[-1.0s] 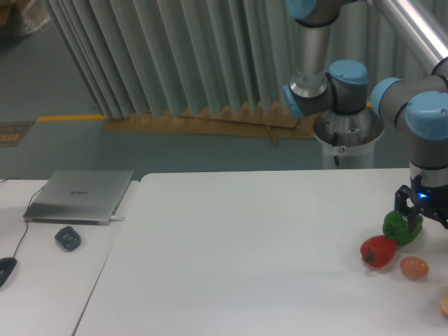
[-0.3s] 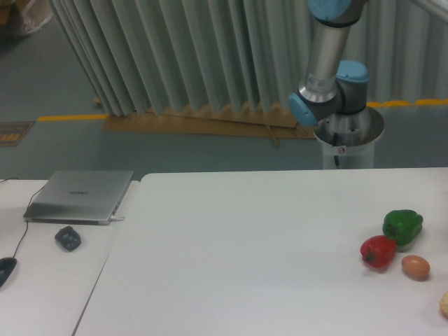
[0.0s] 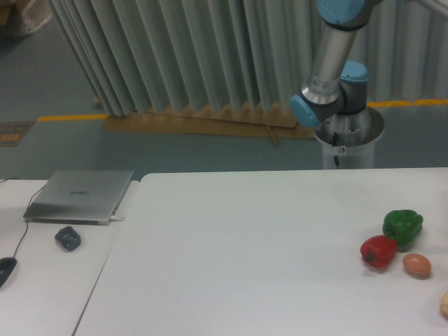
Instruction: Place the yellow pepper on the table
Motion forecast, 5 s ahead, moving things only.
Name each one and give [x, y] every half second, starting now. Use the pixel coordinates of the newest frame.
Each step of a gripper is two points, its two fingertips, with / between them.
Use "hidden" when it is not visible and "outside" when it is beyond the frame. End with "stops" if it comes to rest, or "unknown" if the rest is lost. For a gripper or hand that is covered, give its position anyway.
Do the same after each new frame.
yellow bell pepper: hidden hidden hidden hidden hidden hidden hidden hidden [447, 240] [422, 251] [383, 261]
gripper: outside outside outside outside outside outside outside outside outside [445, 250]/[423, 246] [399, 262]/[380, 255]

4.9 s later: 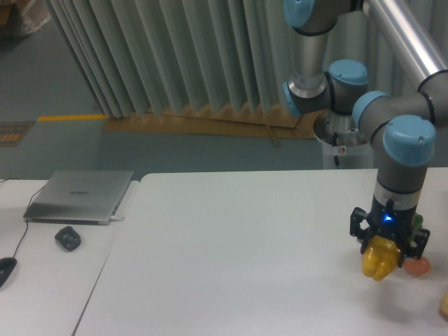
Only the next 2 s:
yellow bell pepper: [381, 258] [397, 281] [400, 282] [398, 287] [398, 287]
gripper: [400, 259]/[381, 253] [425, 282]/[404, 276] [430, 283]/[403, 275] [444, 279]/[399, 267] [438, 253]/[395, 242]

